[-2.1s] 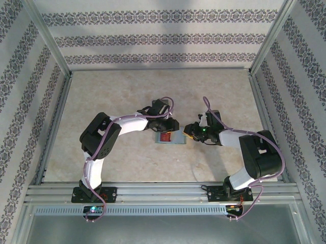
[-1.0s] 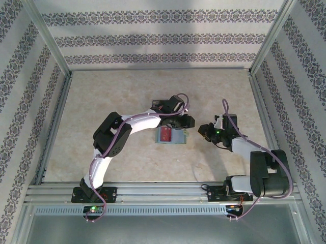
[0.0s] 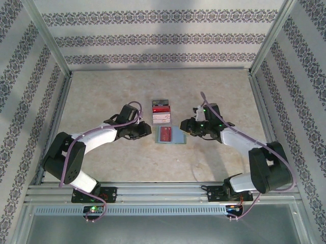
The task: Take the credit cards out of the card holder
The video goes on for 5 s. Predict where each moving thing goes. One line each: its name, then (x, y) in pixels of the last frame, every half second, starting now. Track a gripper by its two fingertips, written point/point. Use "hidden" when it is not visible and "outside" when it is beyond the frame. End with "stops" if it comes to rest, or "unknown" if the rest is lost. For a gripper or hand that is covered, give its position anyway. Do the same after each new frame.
red credit card: (166, 134) (166, 134) (166, 134) (166, 134) (166, 134) (166, 134) (166, 134) (166, 133) (171, 133) (175, 129) (175, 124)
robot's left gripper: (149, 133)/(151, 132) (159, 133)/(159, 133) (161, 132)/(162, 132) (161, 132)/(161, 132) (161, 132)/(161, 132) (161, 132)/(161, 132) (161, 132)/(161, 132) (161, 132)/(161, 132) (161, 132)/(161, 132) (161, 132)/(162, 132) (154, 113)/(157, 113)
robot's right gripper: (179, 127)/(181, 129) (169, 133)/(171, 134) (170, 134)/(172, 135) (170, 134)/(173, 136) (170, 135)/(172, 136) (169, 134)/(171, 135) (170, 135)/(170, 135) (171, 135)/(171, 135) (175, 135)/(175, 135) (180, 131)/(180, 131) (182, 117)/(182, 117)

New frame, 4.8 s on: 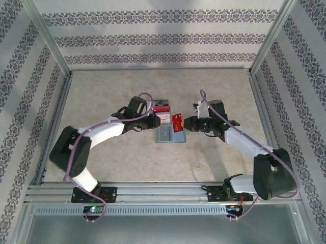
red credit card: (177, 123) (172, 126) (167, 129) (164, 129) (162, 128) (161, 123) (161, 116) (160, 109) stops
robot's left gripper: (159, 124)/(161, 123) (145, 115)/(153, 124) (154, 119)/(158, 134) (160, 128)/(160, 128) (160, 128)/(160, 128) (153, 119)/(157, 132) (123, 120)/(136, 135) (112, 122)/(129, 135) (114, 123)/(131, 135) stops
robot's right gripper: (182, 124)/(182, 124) (176, 119)/(176, 119) (172, 127)/(172, 127) (168, 127)/(168, 127) (165, 129)/(165, 125) (163, 122)/(163, 122) (162, 104)/(162, 104) (160, 106)/(160, 106) (161, 107)/(161, 107) stops

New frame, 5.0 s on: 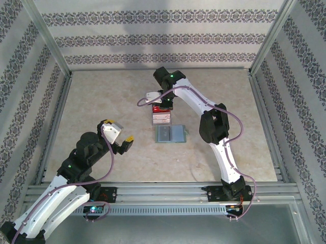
robot's left gripper: (116, 123)/(132, 136) (116, 123)/(132, 136) (116, 123)/(132, 136) (116, 123)/(133, 137) (119, 125)/(135, 137) (128, 126)/(143, 131) (147, 128)/(155, 128) (158, 132)/(162, 131) (160, 133)/(164, 132) stops
robot's right gripper: (162, 108)/(162, 108) (163, 107)/(163, 107) (162, 108)/(162, 104) (162, 105)/(162, 100) (170, 102)/(175, 94) (191, 111)/(200, 112) (189, 123)/(196, 128) (187, 125)/(193, 129) (185, 129)/(190, 132) (184, 130)/(190, 134) (183, 131)/(189, 135)

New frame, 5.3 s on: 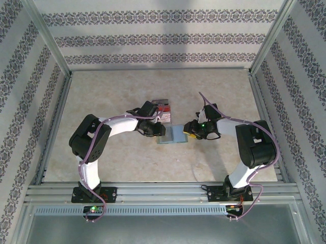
robot's left gripper: (161, 135)/(164, 135) (164, 133)/(167, 132) (160, 133)/(164, 133) (161, 134)/(165, 134) (168, 135)/(171, 135) (175, 129)/(178, 129) (181, 126)/(184, 126) (186, 125)/(189, 126) (165, 116)/(169, 117) (144, 126)/(147, 126) (152, 129)/(152, 129)
robot's right gripper: (183, 131)/(188, 135) (183, 131)/(188, 135) (183, 131)/(188, 135) (183, 132)/(187, 135) (183, 132)/(187, 135) (183, 132)/(187, 134) (190, 123)/(195, 127) (200, 123)/(206, 127) (199, 122)/(204, 126) (181, 119)/(185, 121) (164, 126)/(167, 127)

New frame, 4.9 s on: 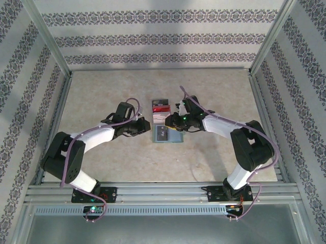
black credit card: (162, 133) (162, 133) (162, 133) (162, 133) (162, 133) (162, 133) (163, 133) (163, 134) (168, 133) (174, 131) (175, 123)
robot's left gripper: (150, 128)/(151, 128) (156, 131)/(157, 131) (158, 131)/(158, 131) (157, 133)/(158, 133) (157, 133)/(158, 133) (157, 133)/(158, 133) (157, 133)/(157, 133) (157, 133)/(157, 133) (157, 133)/(157, 133) (155, 128)/(158, 127) (142, 112)/(151, 115)
robot's right gripper: (165, 124)/(168, 126) (165, 129)/(168, 130) (165, 130)/(168, 131) (166, 131)/(169, 133) (166, 132)/(168, 133) (165, 132)/(167, 133) (166, 132)/(167, 133) (168, 132)/(168, 132) (172, 132)/(172, 132) (178, 129)/(178, 129) (180, 119)/(180, 119)

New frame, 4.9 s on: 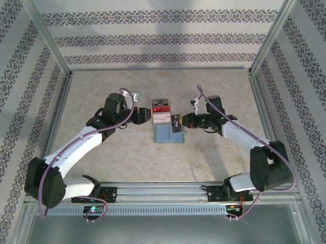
black credit card: (176, 124) (170, 121) (165, 124) (160, 126) (160, 126) (160, 122) (161, 114) (162, 105) (161, 103) stops
robot's left gripper: (145, 111)/(152, 112) (140, 114)/(148, 127) (150, 120)/(153, 133) (156, 126)/(156, 126) (156, 125)/(156, 125) (154, 120)/(155, 130) (131, 116)/(143, 134) (113, 120)/(129, 135) (115, 122)/(130, 137) stops
robot's right gripper: (180, 122)/(180, 122) (173, 119)/(173, 119) (165, 130)/(165, 130) (161, 127)/(161, 127) (160, 129)/(160, 125) (161, 126)/(161, 126) (163, 111)/(163, 111) (162, 103)/(162, 102) (162, 103)/(162, 103) (161, 101)/(161, 101) (161, 100)/(161, 100)

